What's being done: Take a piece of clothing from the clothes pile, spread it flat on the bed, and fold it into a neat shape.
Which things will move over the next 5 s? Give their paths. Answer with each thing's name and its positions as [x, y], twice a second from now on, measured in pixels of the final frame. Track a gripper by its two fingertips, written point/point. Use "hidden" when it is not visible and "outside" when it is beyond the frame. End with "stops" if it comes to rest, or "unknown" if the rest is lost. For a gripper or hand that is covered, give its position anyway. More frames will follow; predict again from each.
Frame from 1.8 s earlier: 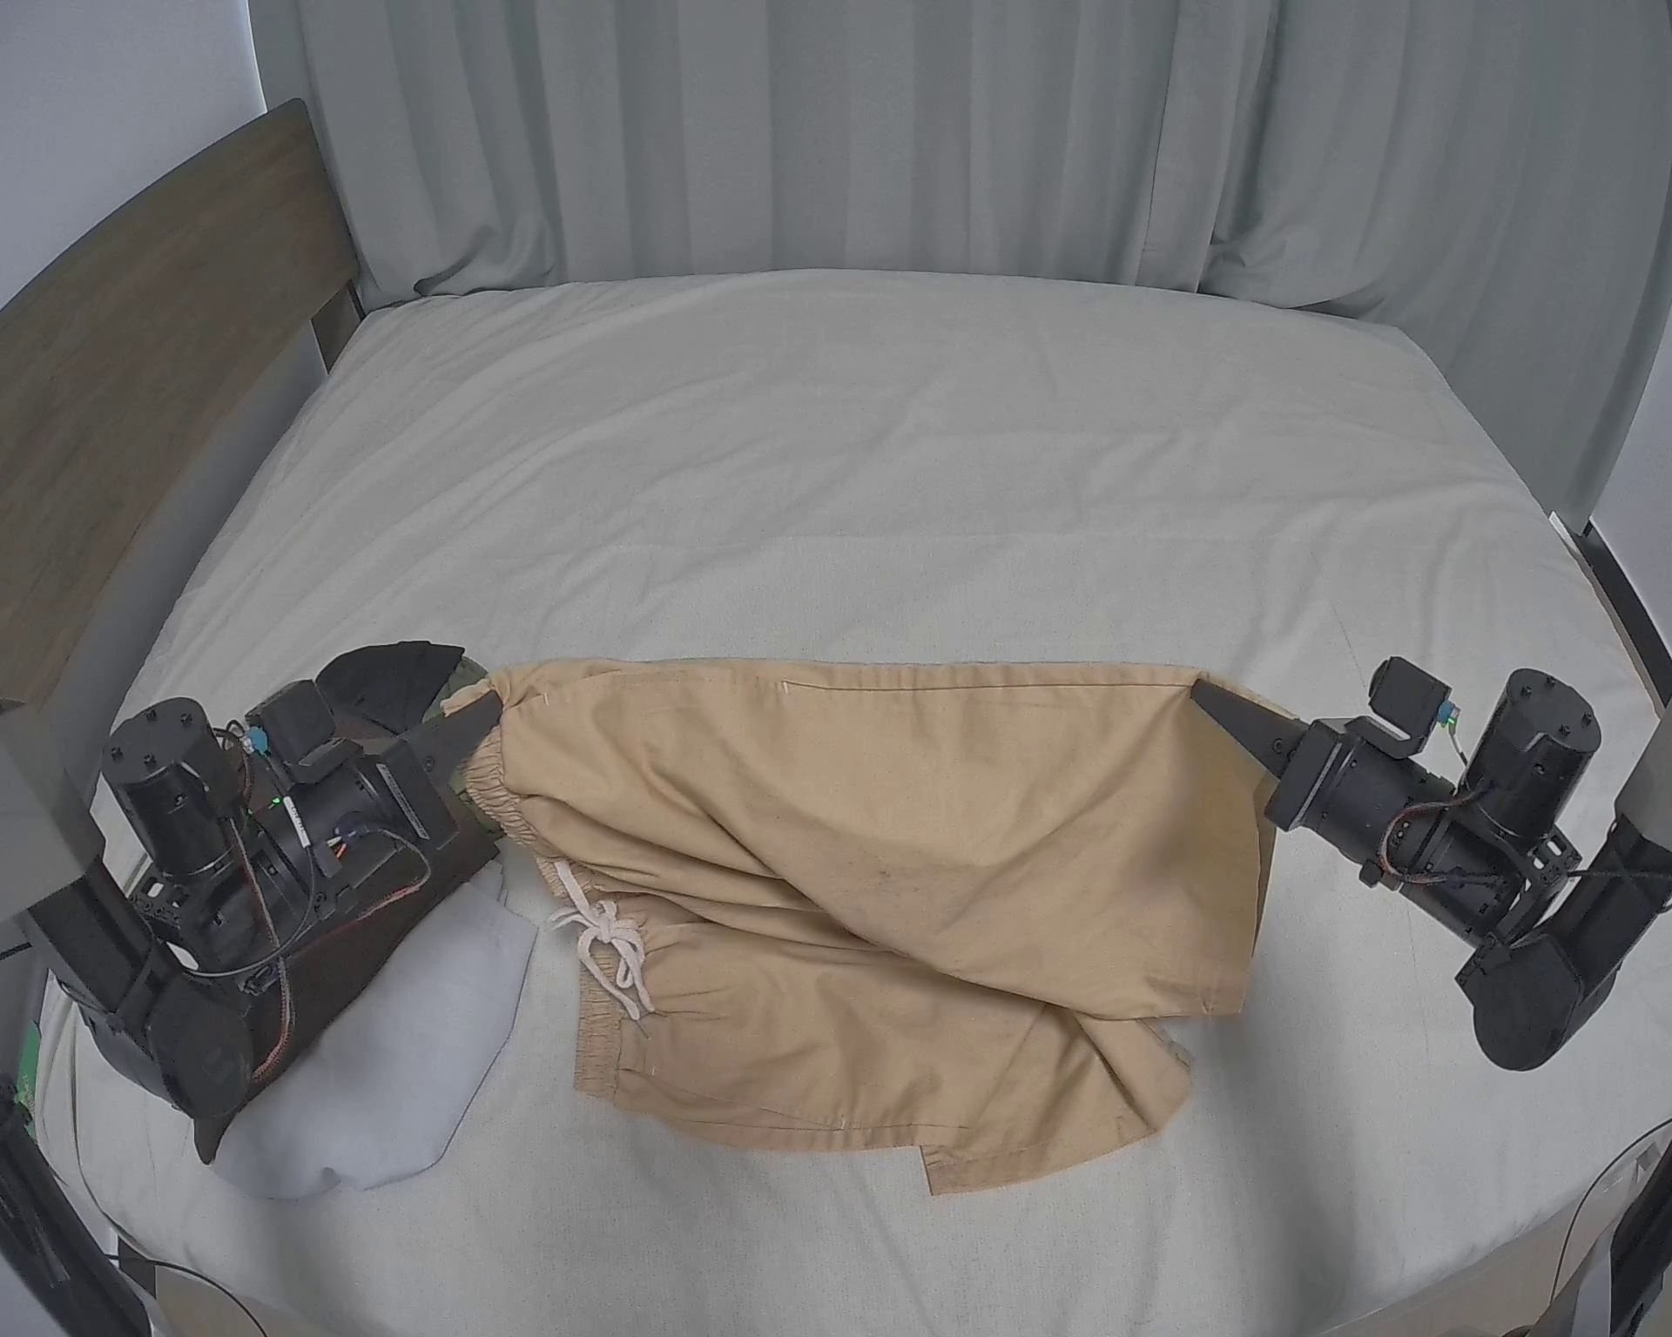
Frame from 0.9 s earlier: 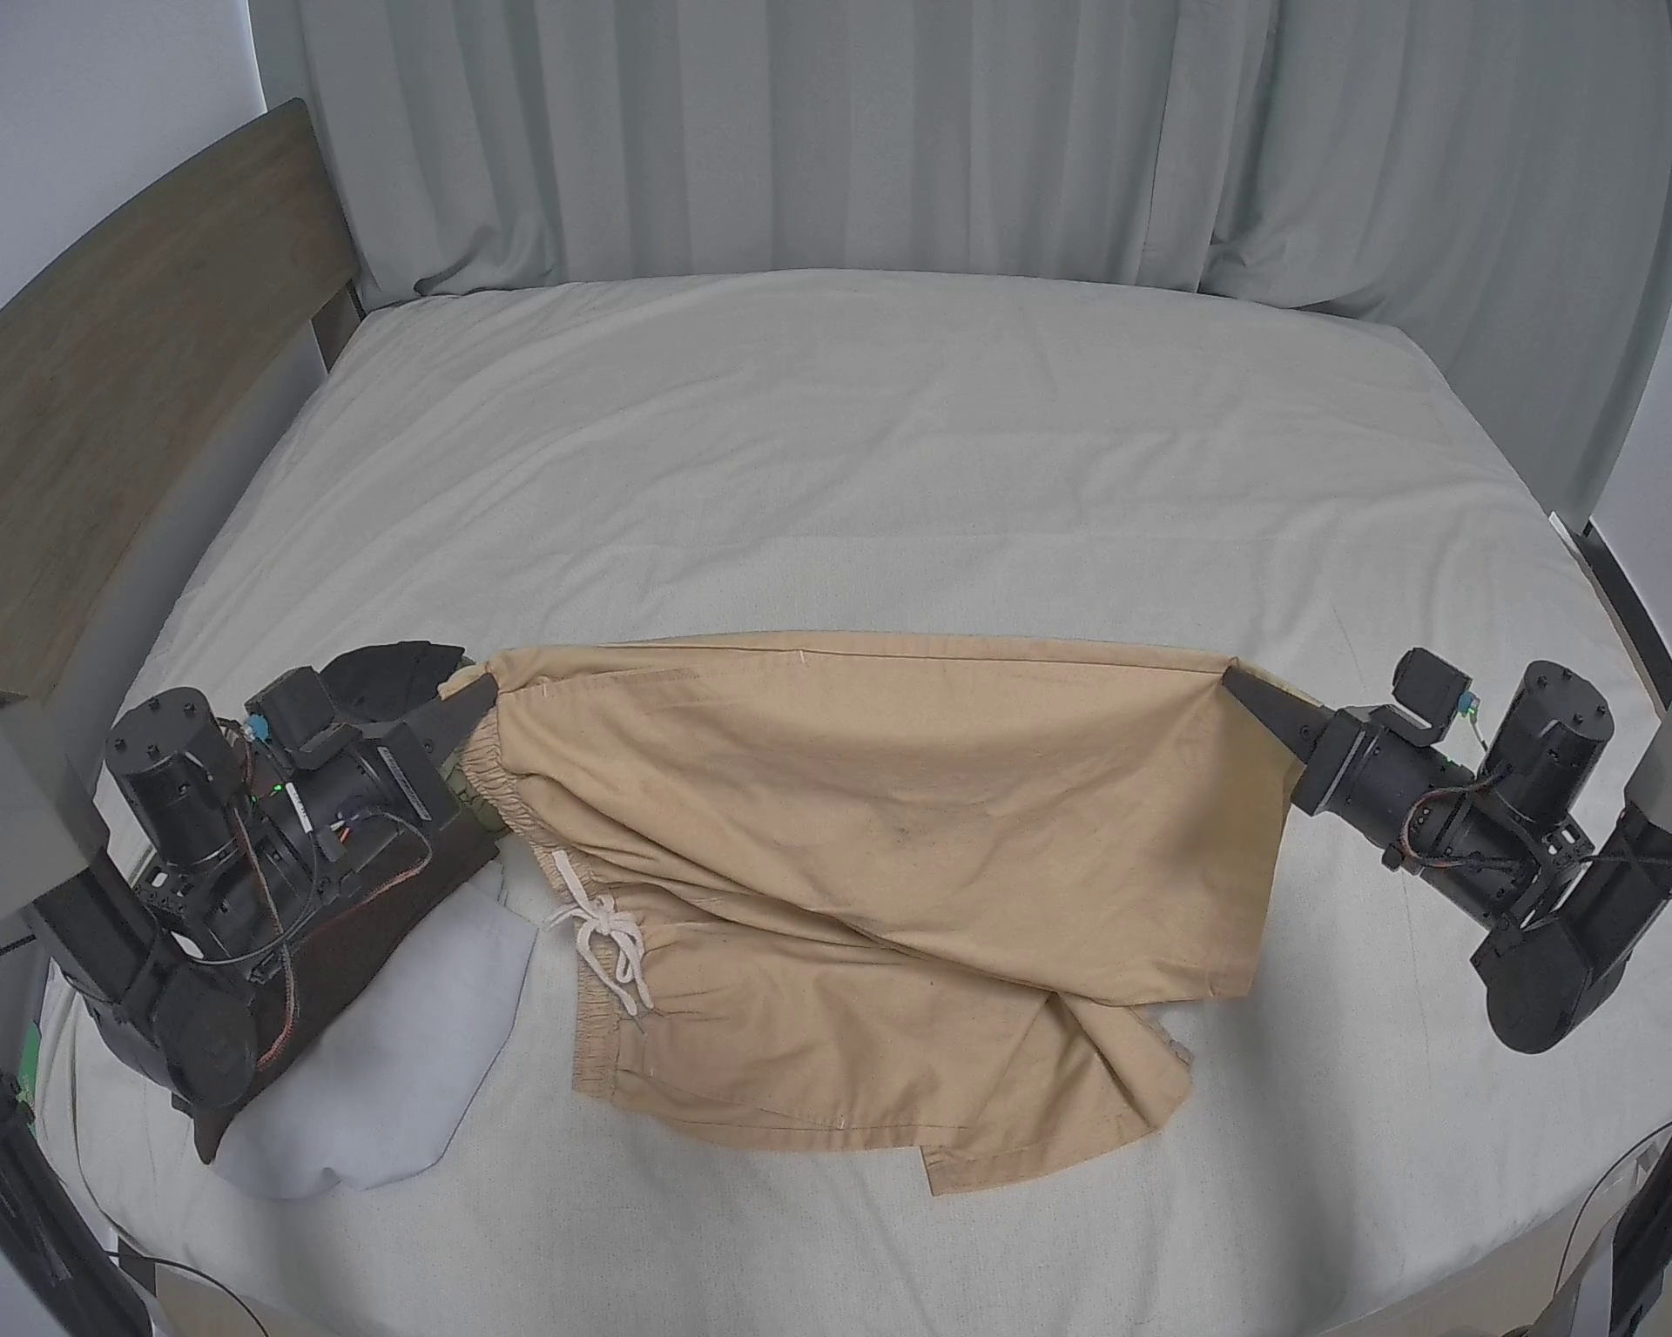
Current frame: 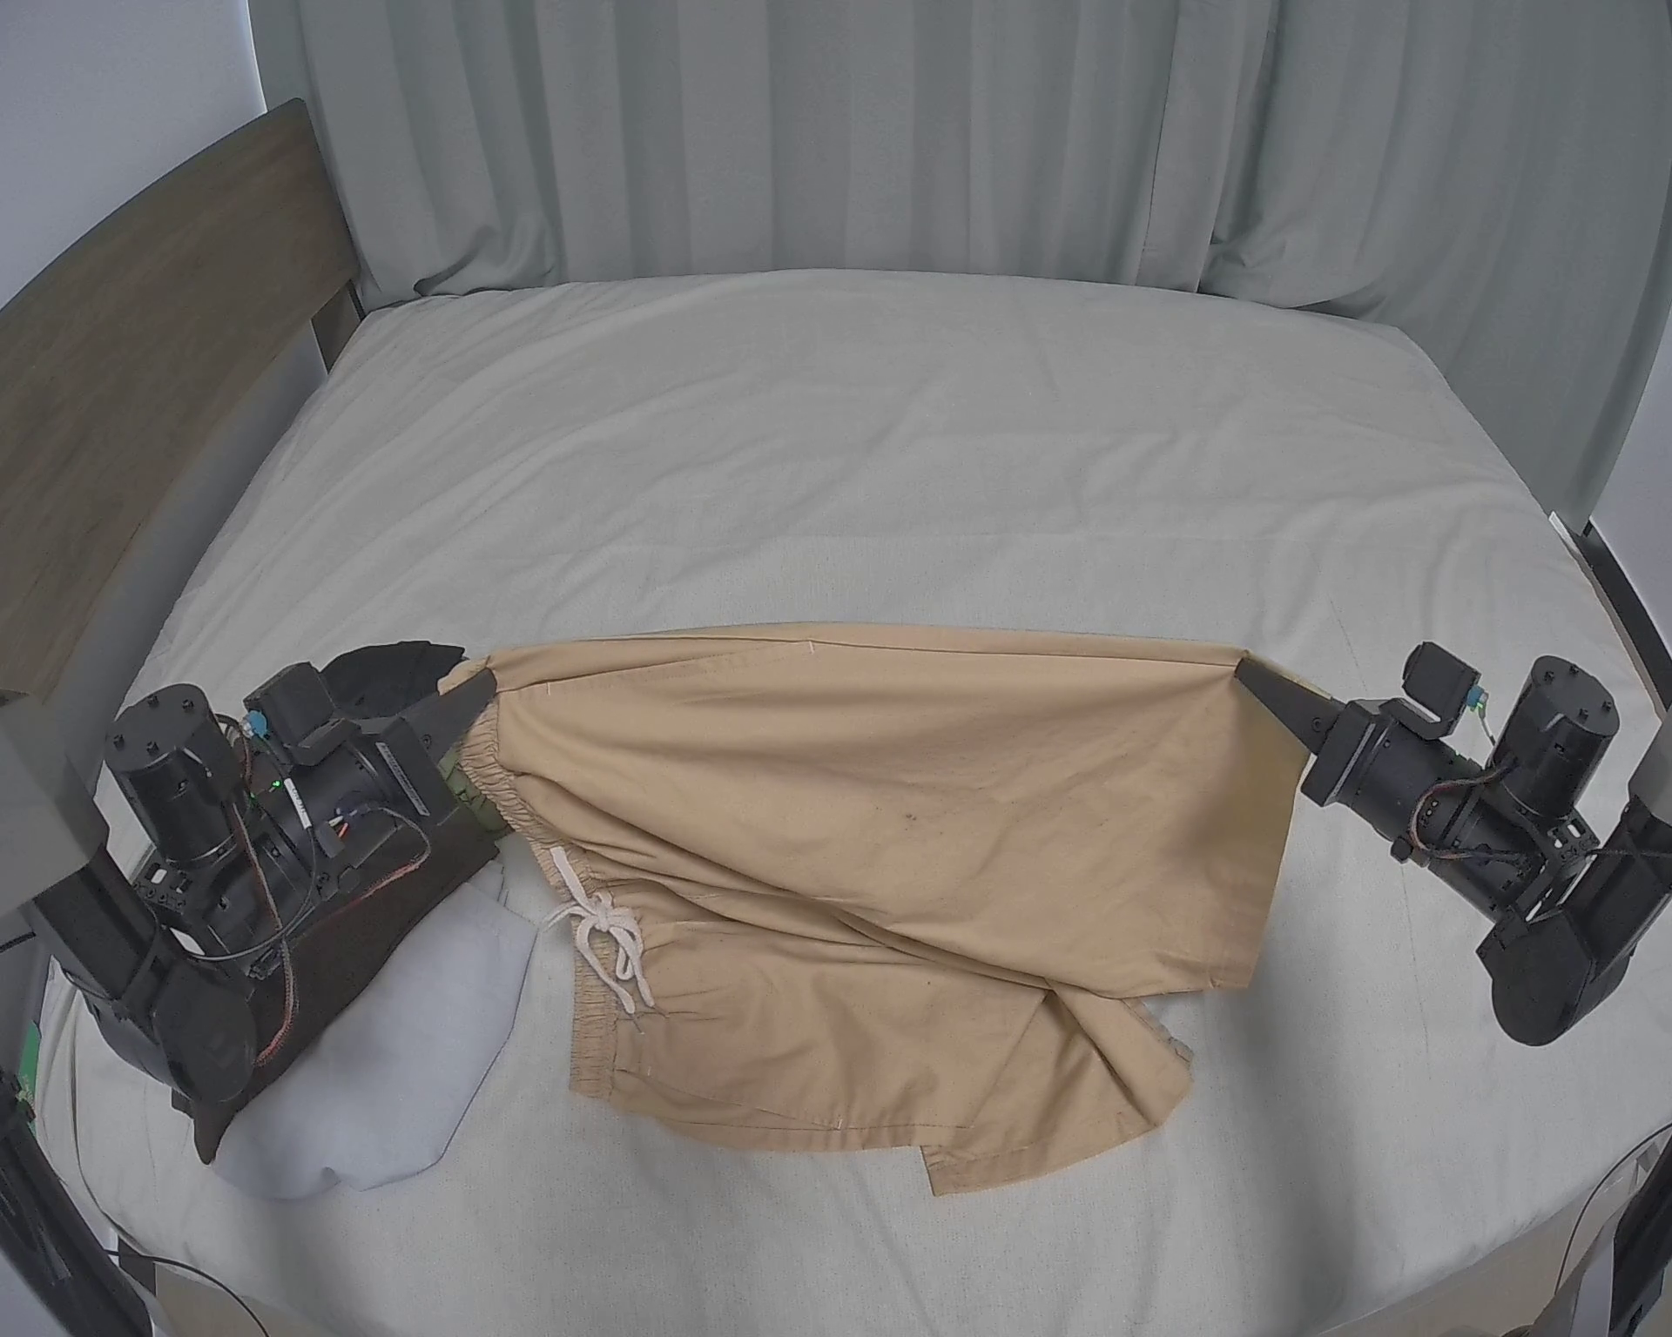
tan drawstring shorts: [896, 870] [894, 862] [888, 849] [888, 844] [886, 846] [883, 849] [879, 853] [867, 873] [862, 896] stops
robot's left gripper: [477, 683]/[482, 682] [484, 682]/[489, 682] [505, 649]/[510, 648] [528, 639]/[533, 638] [546, 635]/[551, 634] [560, 633]/[565, 631] [569, 642]/[573, 640] [558, 646]/[628, 613] [549, 692]/[627, 657] [489, 742]/[566, 705] [467, 710]/[545, 727]
robot's right gripper: [1250, 662]/[1253, 662] [1238, 635]/[1241, 636] [1217, 601]/[1220, 602] [1199, 595]/[1202, 595] [1172, 591]/[1175, 591] [1167, 595]/[1170, 595] [1157, 603]/[1159, 603] [1165, 592]/[1218, 605] [1166, 627]/[1222, 639] [1182, 663]/[1240, 669] [1210, 668]/[1261, 664]

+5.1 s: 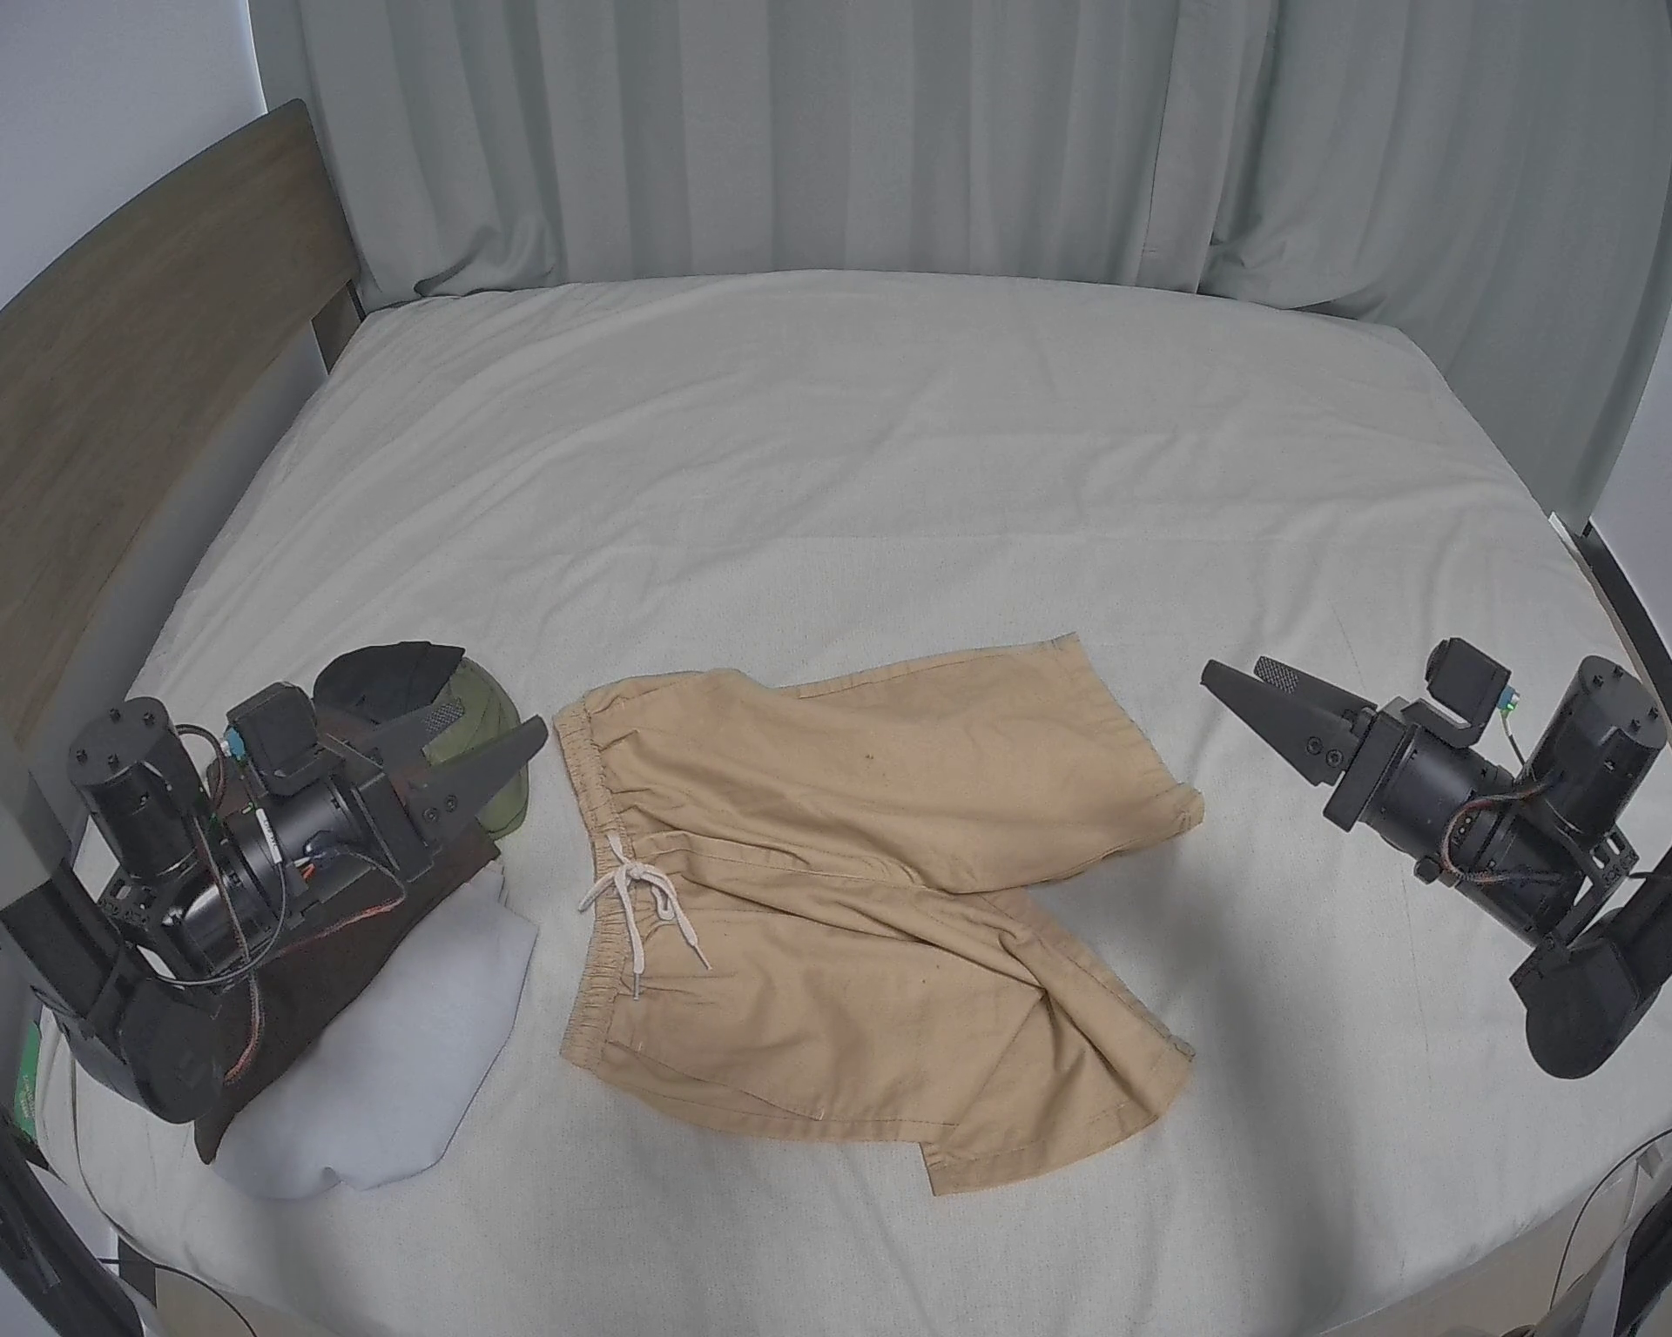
robot's left gripper: [461, 710]/[539, 733] [453, 755]/[535, 844] [447, 772]/[528, 863] [463, 817]/[545, 914] [474, 838]/[555, 932] [498, 875]/[574, 968] stops
robot's right gripper: [1212, 666]/[1263, 661] [1221, 655]/[1271, 650] [1210, 683]/[1260, 675] [1180, 781]/[1235, 768] [1162, 850]/[1223, 839] [1160, 931]/[1226, 921] [1163, 986]/[1231, 980] [1155, 1025]/[1225, 1019] [1126, 1070]/[1197, 1068] [1108, 1049]/[1175, 1058] [1124, 1033]/[1190, 1040]

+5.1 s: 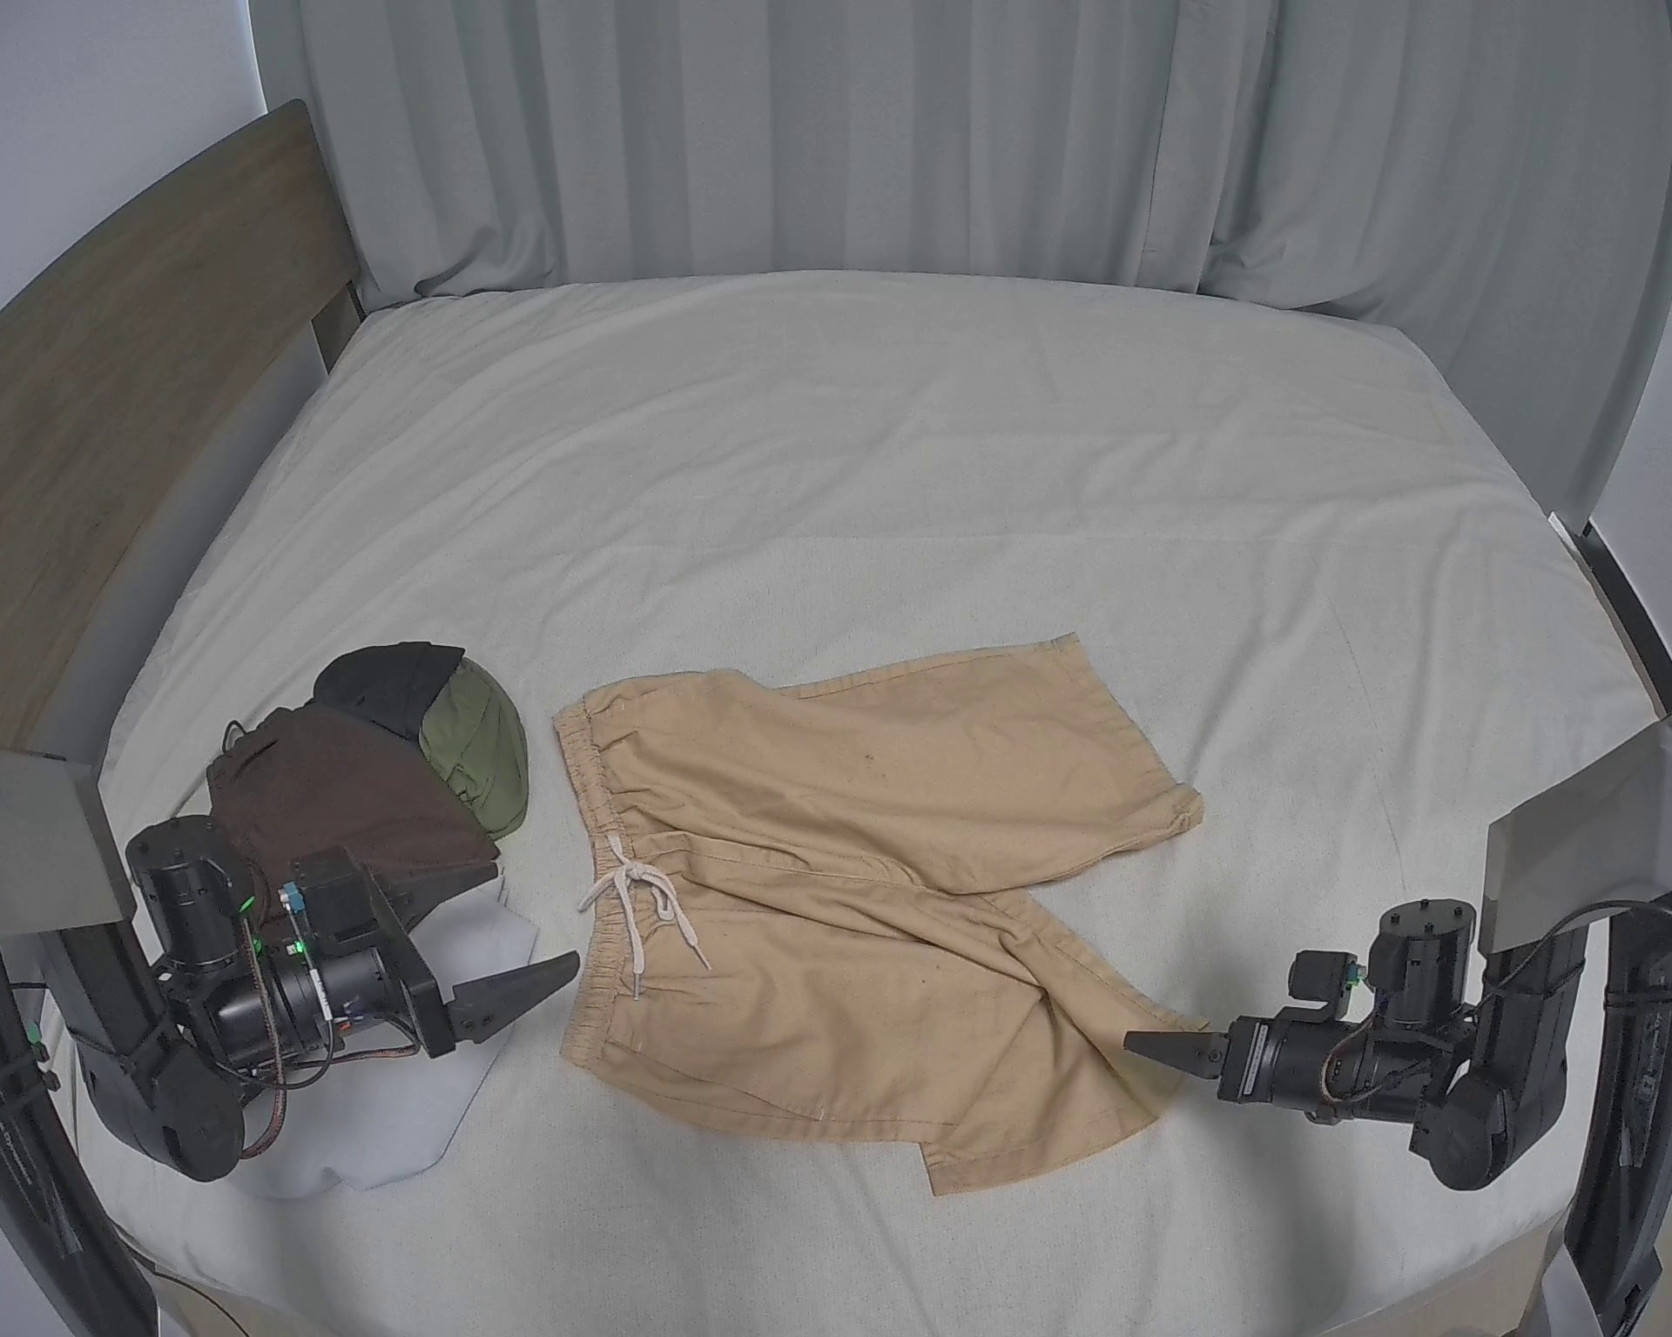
robot's left gripper: [497, 873]/[574, 962] [497, 875]/[574, 963] [497, 875]/[574, 963] [497, 877]/[574, 966] [497, 878]/[574, 965] [499, 880]/[575, 968] [500, 885]/[576, 972] [512, 932]/[587, 1010] [520, 998]/[595, 1042] [535, 1019]/[609, 1035] [570, 1048]/[642, 1049]
robot's right gripper: [1130, 1035]/[1187, 1038] [1175, 1011]/[1179, 1011] [1204, 948]/[1207, 948] [1215, 887]/[1219, 887] [1216, 850]/[1220, 850] [1203, 859]/[1207, 858] [1169, 890]/[1247, 879] [1150, 936]/[1231, 909] [1139, 936]/[1220, 906] stops

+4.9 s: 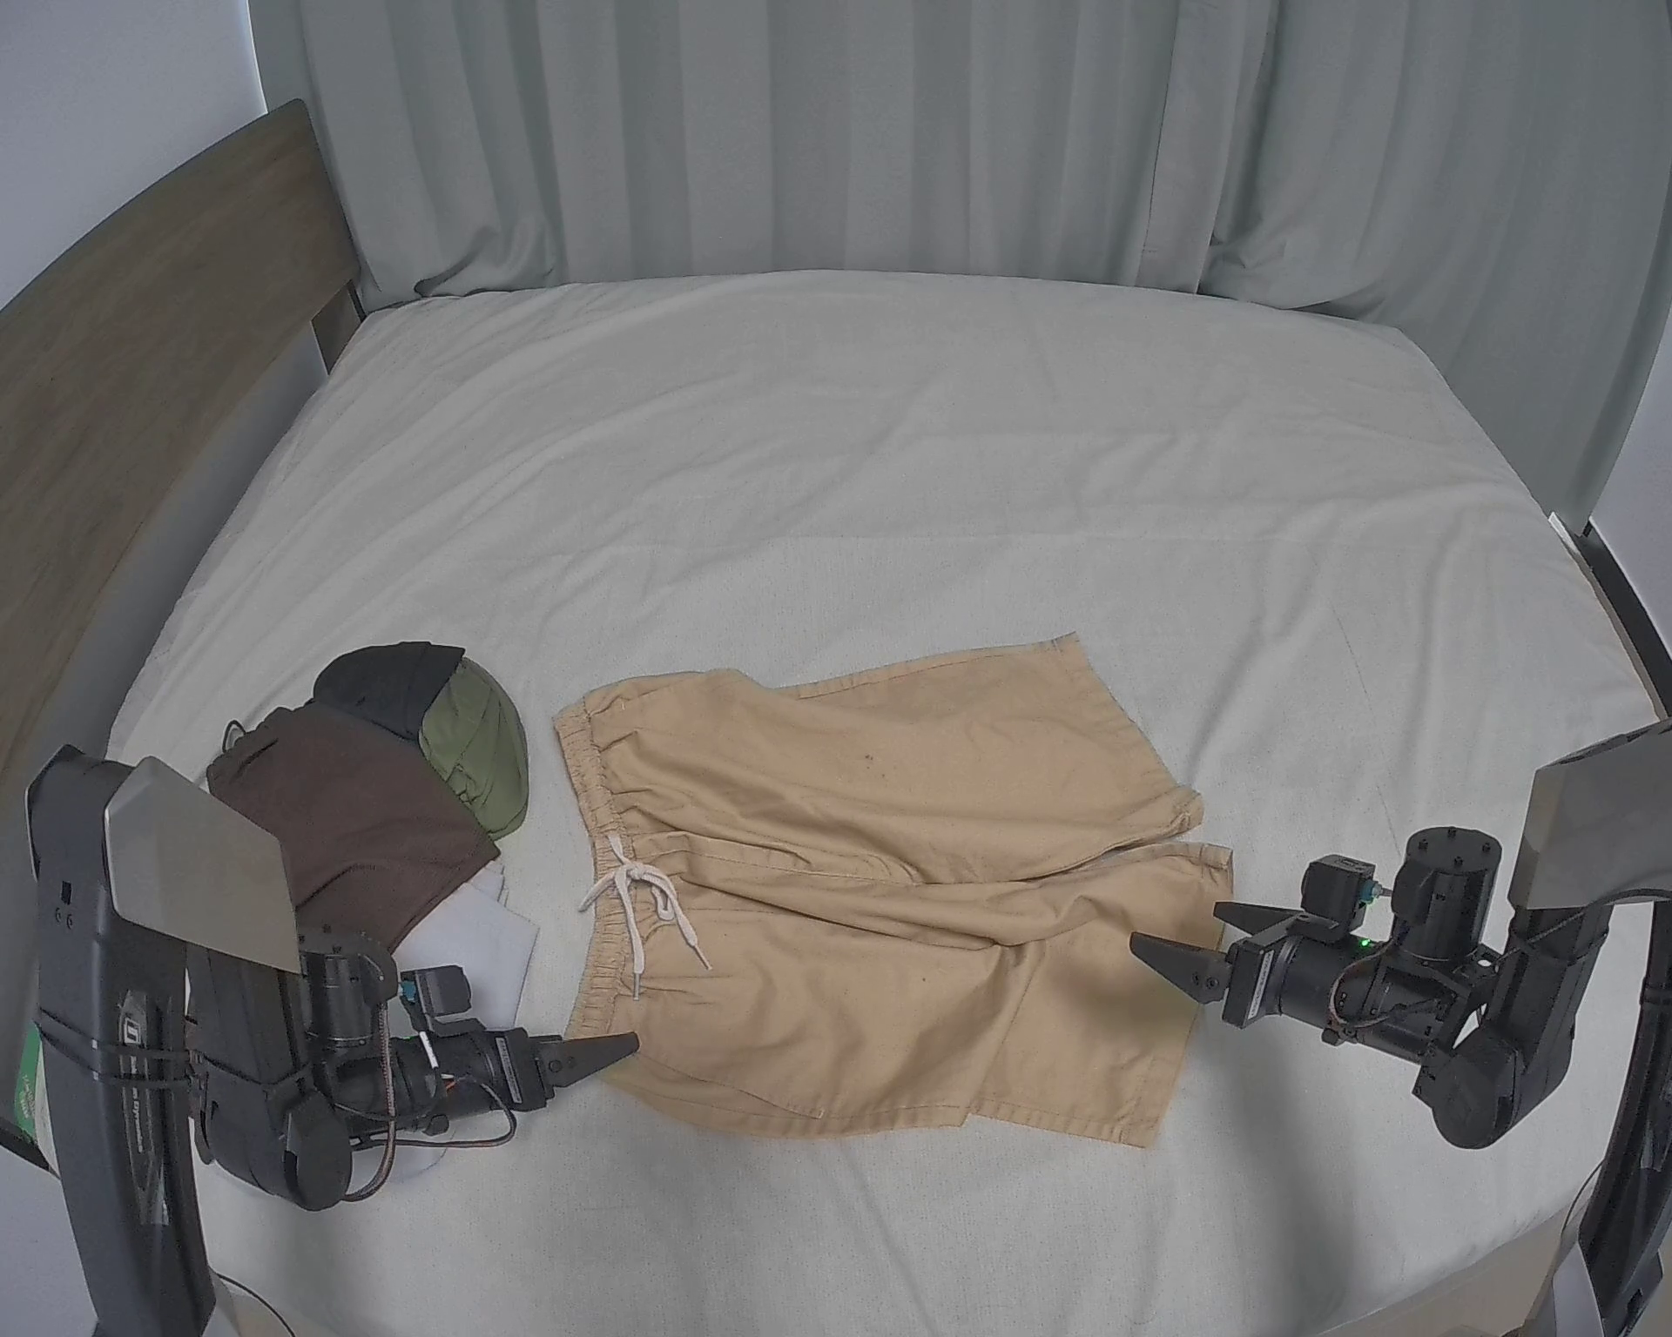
tan drawstring shorts: [888, 896] [888, 896] [888, 896] [888, 896] [888, 896] [888, 896] [888, 896] [888, 896] [892, 902] [896, 918] [895, 934]
robot's left gripper: [563, 1044]/[635, 1045] [574, 1047]/[644, 1047] [605, 1049]/[611, 1049] [610, 1053]/[616, 1053] [610, 1054]/[616, 1054] [610, 1054]/[616, 1054] [610, 1056]/[616, 1056] [610, 1057]/[616, 1057] [609, 1061]/[615, 1061] [593, 1112]/[600, 1113] [573, 1151]/[579, 1153]
robot's right gripper: [1136, 934]/[1217, 904] [1135, 933]/[1217, 903] [1132, 978]/[1212, 945] [1130, 1073]/[1210, 1037] [1126, 1111]/[1206, 1077] [1096, 1121]/[1176, 1097] [1084, 1126]/[1164, 1103] [1115, 1116]/[1130, 1112] [1139, 1133]/[1143, 1131] [1188, 1139]/[1192, 1137] [1189, 1153]/[1194, 1151]

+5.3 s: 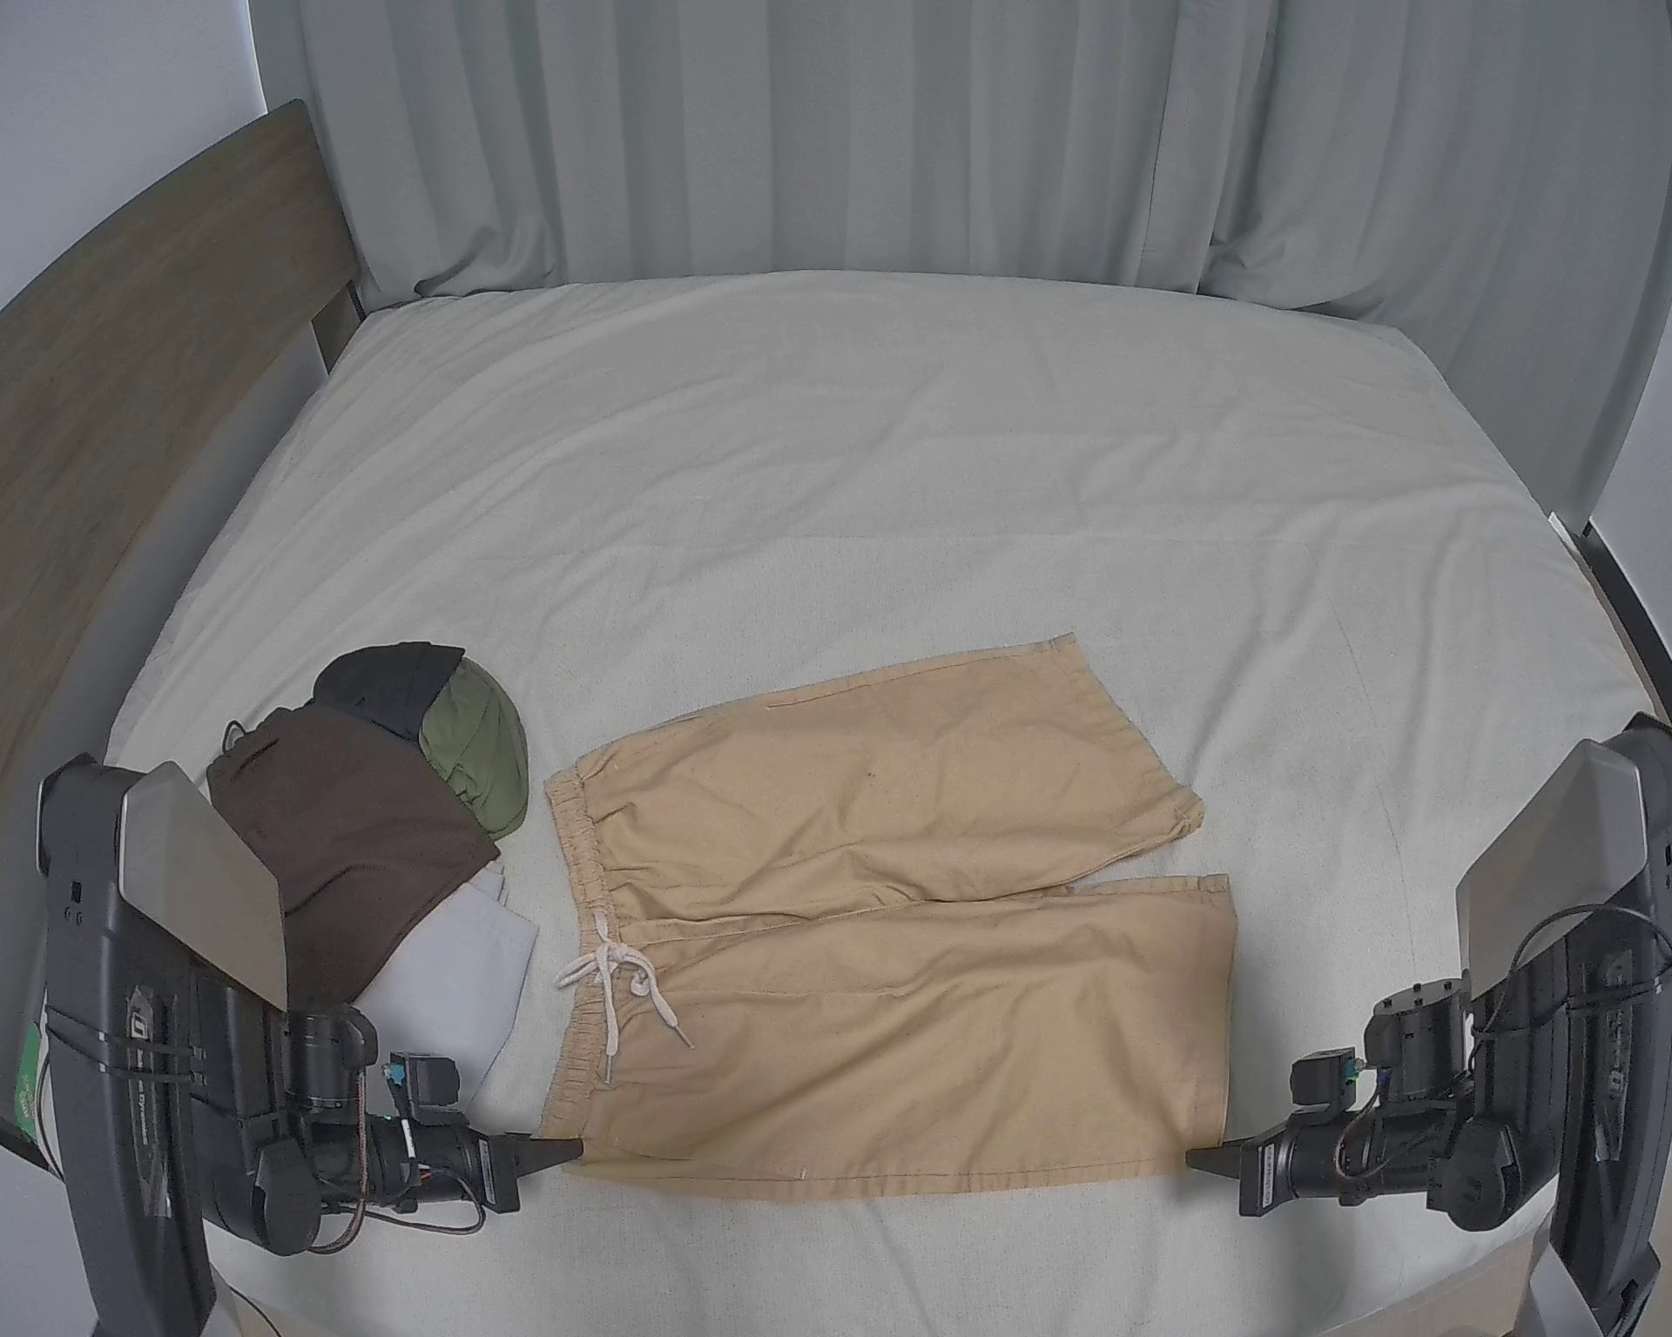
tan drawstring shorts: [894, 938] [894, 938] [894, 938] [894, 938] [894, 939] [892, 944] [890, 948] [888, 941] [886, 929] [882, 917] [877, 904]
robot's left gripper: [573, 1149]/[579, 1151] [545, 1123]/[617, 1149] [576, 1132]/[583, 1134] [584, 1133]/[589, 1135] [585, 1131]/[590, 1134] [573, 1162]/[579, 1164] [569, 1162]/[574, 1165] [578, 1120]/[584, 1122] [579, 1082]/[584, 1083] [577, 1063]/[583, 1065] [575, 1037]/[580, 1038]
robot's right gripper: [1190, 1153]/[1194, 1151] [1149, 1169]/[1229, 1133] [1149, 1169]/[1228, 1133] [1144, 1168]/[1223, 1131] [1186, 1155]/[1190, 1153] [1187, 1163]/[1192, 1160] [1187, 1170]/[1191, 1168] [1182, 1122]/[1186, 1119] [1184, 1060]/[1188, 1058] [1189, 1033]/[1193, 1031] [1194, 1000]/[1198, 998]

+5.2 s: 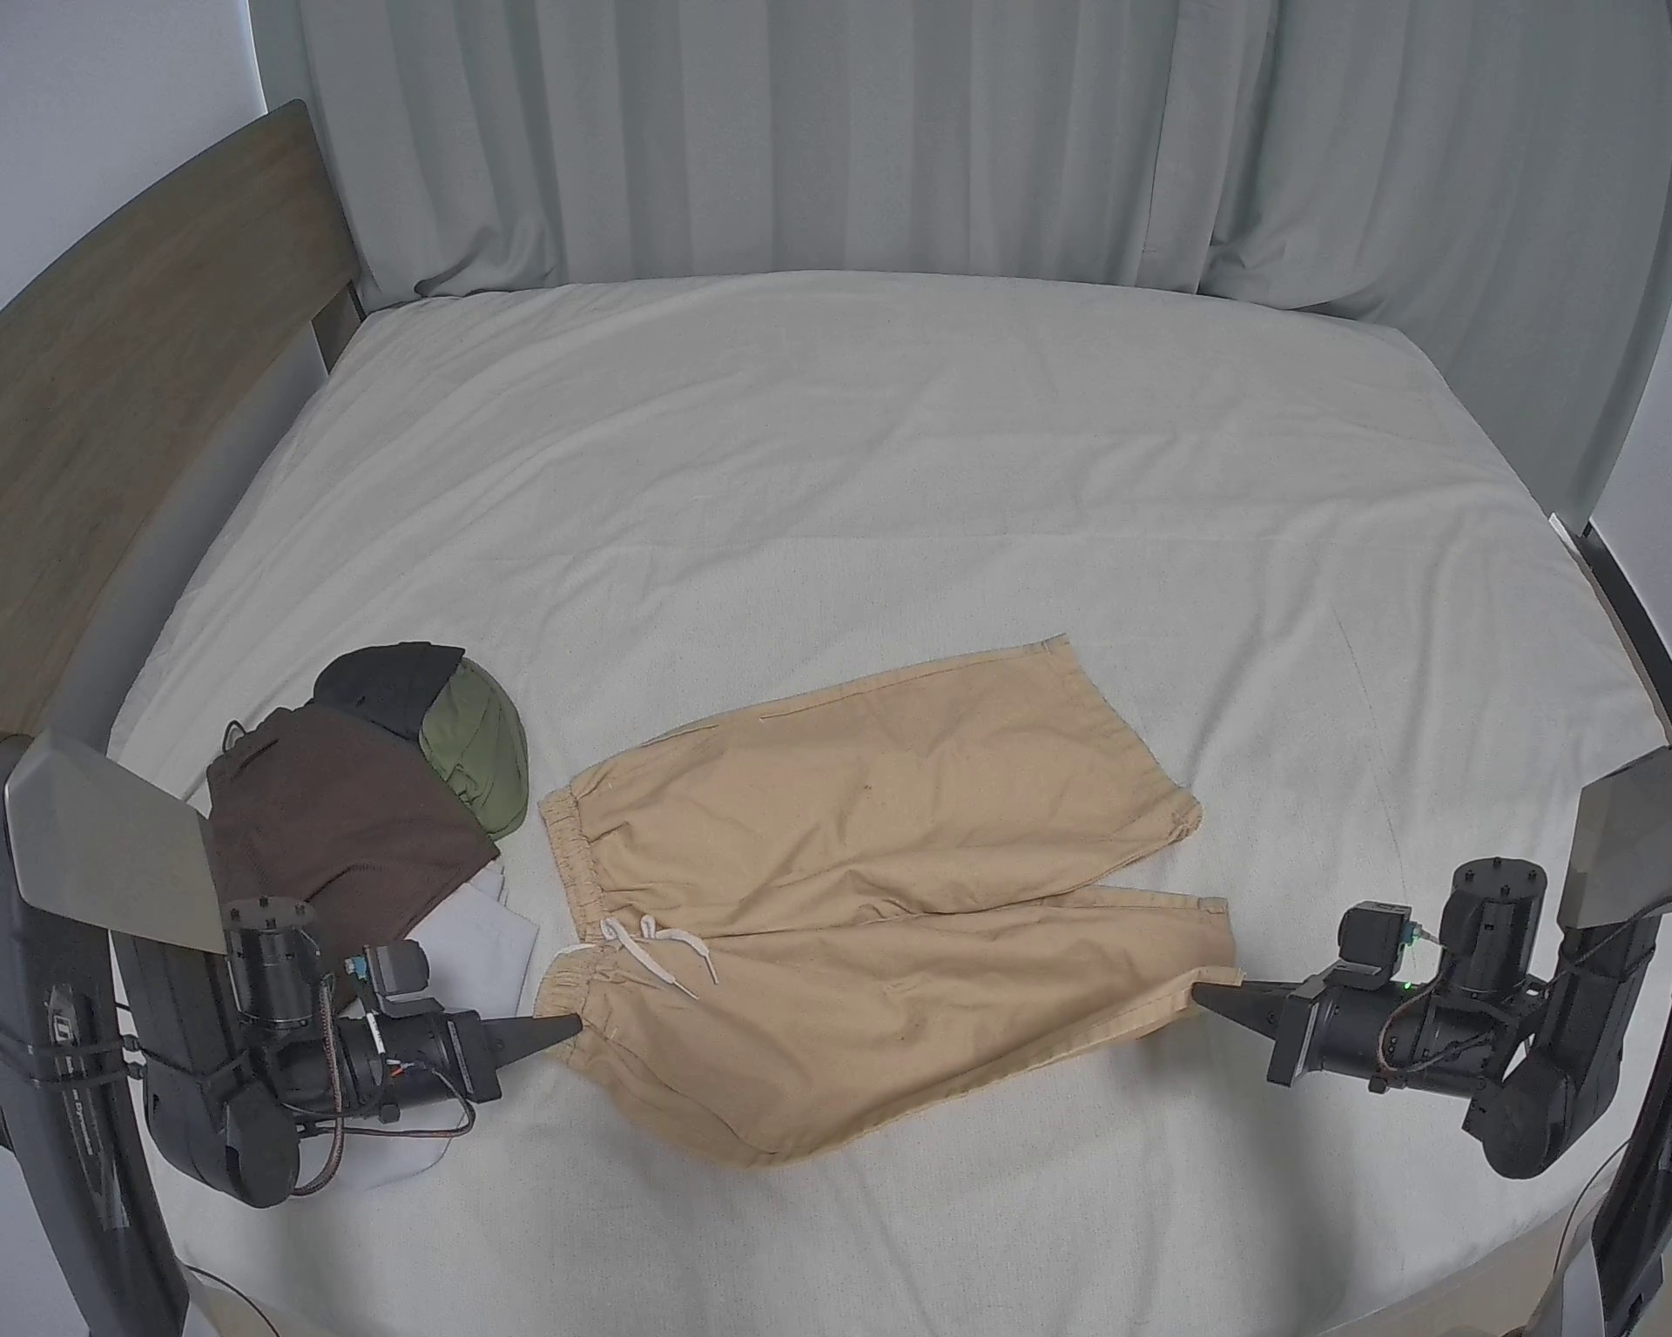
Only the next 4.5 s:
tan drawstring shorts: [875, 898] [875, 885] [880, 874] [885, 860] [890, 848] [894, 838] [899, 828] [901, 820] [907, 812] [909, 804]
robot's left gripper: [572, 1025]/[577, 1026] [568, 1006]/[573, 1007] [565, 994]/[570, 994] [559, 966]/[564, 965] [554, 943]/[559, 942] [552, 926]/[556, 925] [546, 909]/[551, 907] [542, 893]/[547, 892] [538, 873]/[543, 870] [540, 864]/[545, 861]
robot's right gripper: [1197, 985]/[1201, 984] [1206, 953]/[1209, 951] [1211, 931]/[1215, 929] [1220, 909]/[1223, 907] [1223, 890]/[1227, 888] [1220, 860]/[1223, 858] [1219, 808]/[1223, 806] [1203, 732]/[1207, 730] [1178, 668]/[1182, 667] [1158, 635]/[1161, 634]

